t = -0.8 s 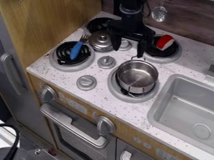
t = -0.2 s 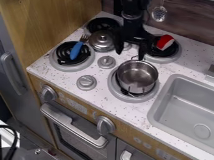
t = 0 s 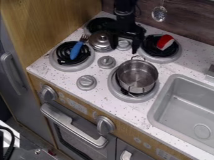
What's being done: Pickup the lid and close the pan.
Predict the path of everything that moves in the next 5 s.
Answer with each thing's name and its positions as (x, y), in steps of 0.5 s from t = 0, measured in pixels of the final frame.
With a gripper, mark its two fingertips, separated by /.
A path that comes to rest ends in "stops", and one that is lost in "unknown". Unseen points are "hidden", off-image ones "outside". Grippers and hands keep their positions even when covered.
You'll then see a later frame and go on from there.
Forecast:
round silver pan lid: (103, 41) (103, 41) (103, 41) (103, 41) (103, 41) (103, 41) (110, 36) (122, 40) (129, 50) (134, 60) (139, 70)
black robot gripper: (114, 49)/(134, 53) (103, 40)/(123, 44) (97, 34)/(115, 37) (97, 34)/(114, 37) (98, 36)/(110, 39) (99, 37)/(108, 39) (106, 32)/(114, 34) (117, 36)/(125, 39) (124, 46)/(133, 48) (130, 55)/(138, 58) (135, 64)/(144, 67)

